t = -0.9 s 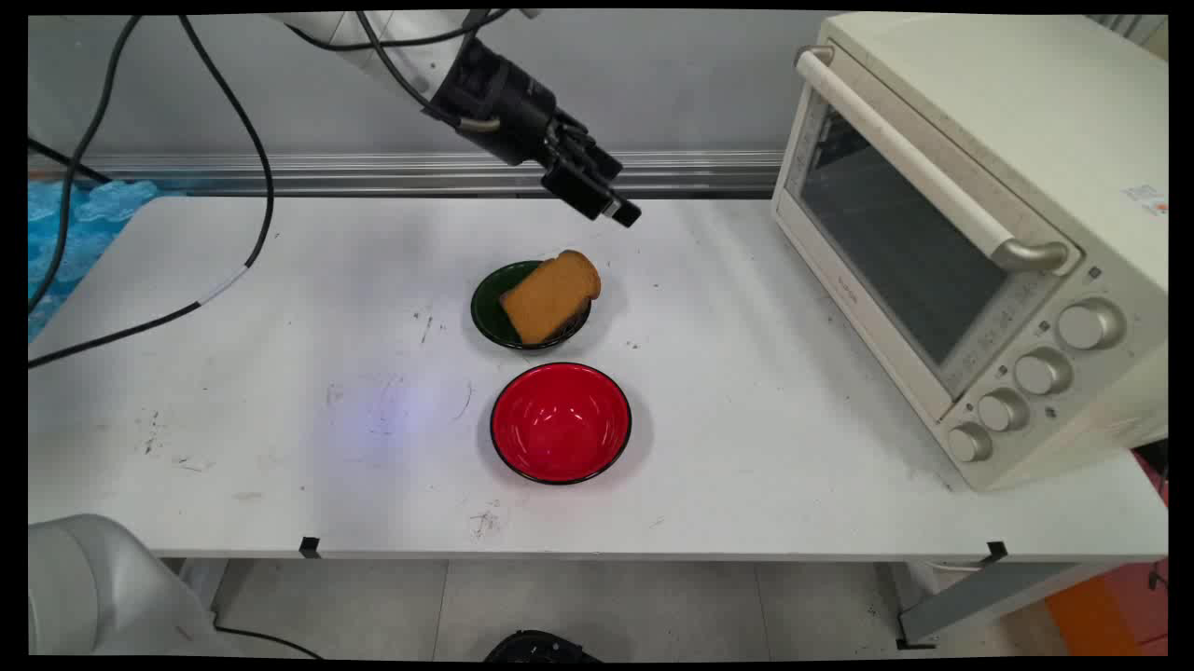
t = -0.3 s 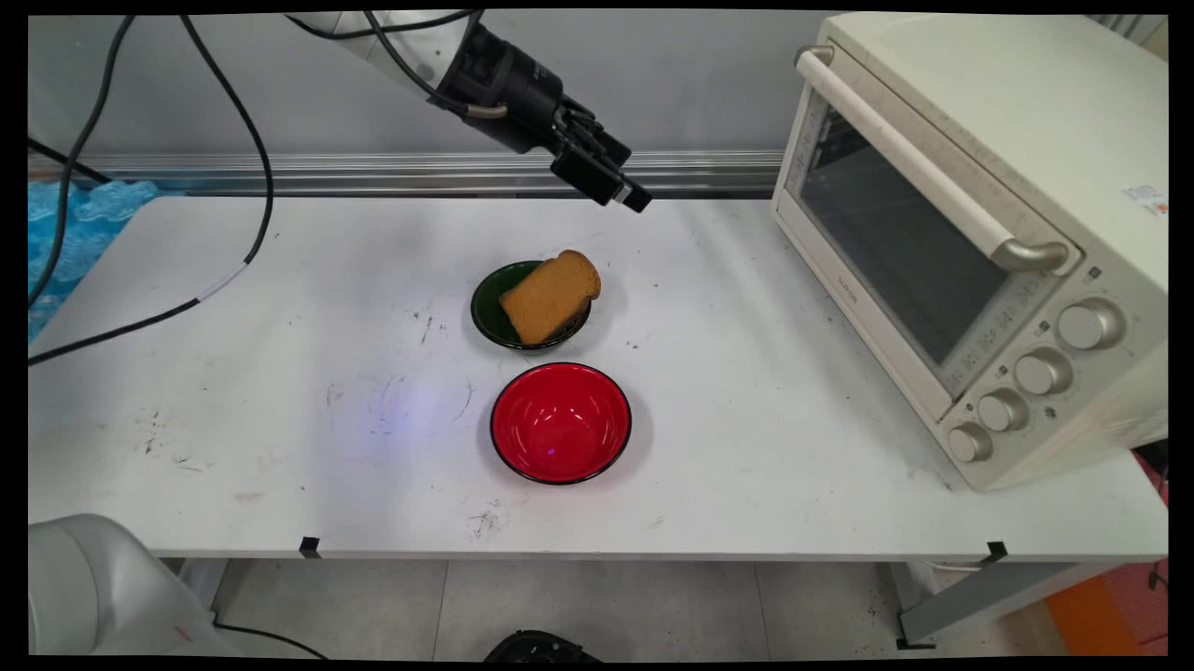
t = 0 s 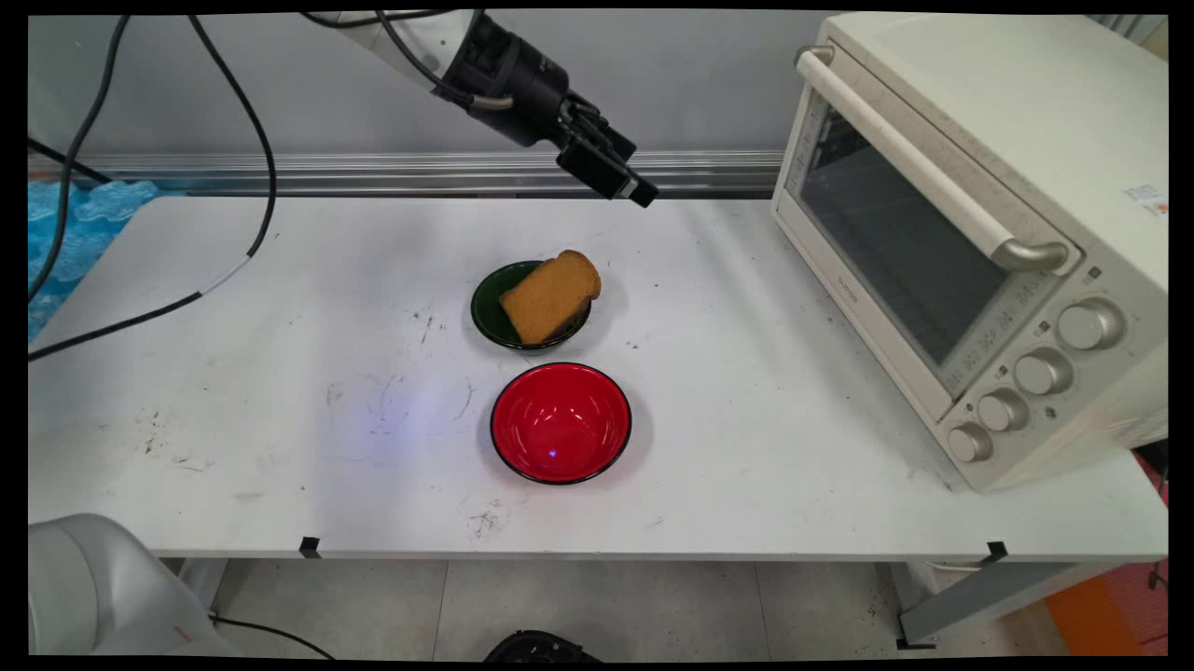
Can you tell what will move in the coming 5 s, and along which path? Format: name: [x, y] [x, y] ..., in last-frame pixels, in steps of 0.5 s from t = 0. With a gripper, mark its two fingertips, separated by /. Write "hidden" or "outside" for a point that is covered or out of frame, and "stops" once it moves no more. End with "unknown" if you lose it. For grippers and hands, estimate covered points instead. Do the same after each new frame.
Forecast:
robot gripper: [651, 198]/[632, 153] [682, 181]/[659, 136] [718, 149]/[692, 104] [745, 116]/[715, 71] [772, 86]/[739, 41] [812, 65]/[776, 24] [847, 63]/[810, 24] [880, 65]/[848, 29] [903, 73]/[877, 41] [912, 90]/[891, 64] [906, 107]/[890, 86]

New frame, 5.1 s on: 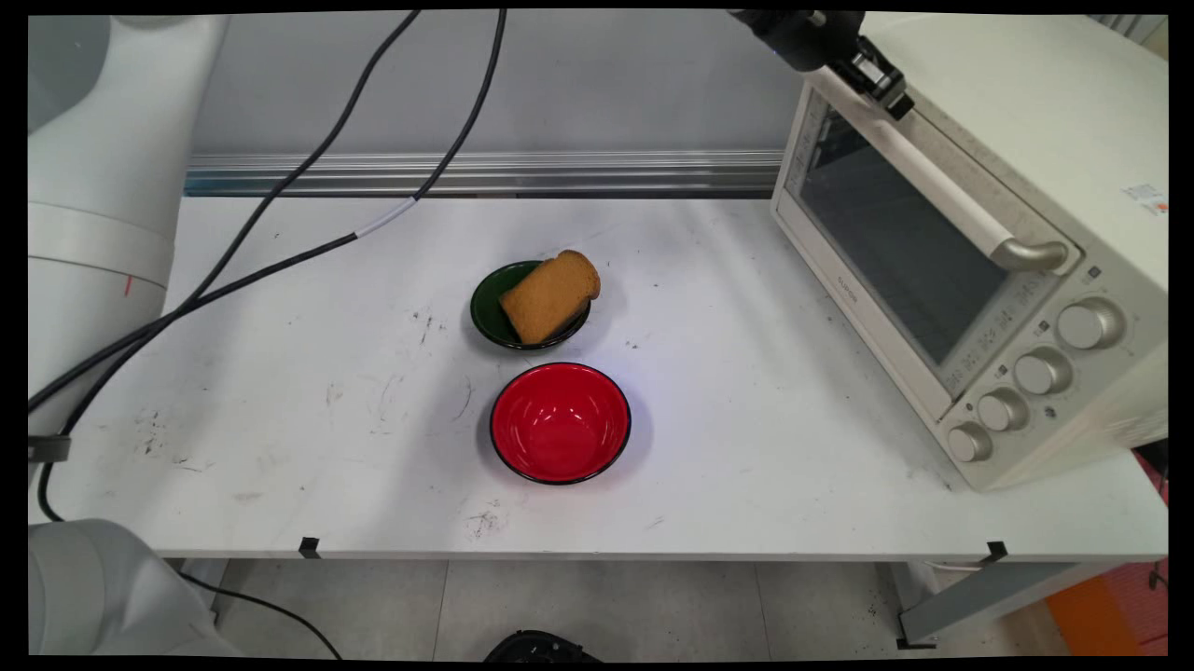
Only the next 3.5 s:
toaster oven door with handle: [901, 227] [898, 231] [891, 236] [878, 244] [861, 254] [843, 264] [825, 274] [813, 281]
robot gripper: [905, 112]/[890, 91] [898, 128]/[886, 111] [883, 142]/[873, 127] [855, 162]/[847, 147] [819, 184]/[812, 169] [782, 207]/[775, 192] [759, 229]/[753, 215] [744, 244]/[739, 229]

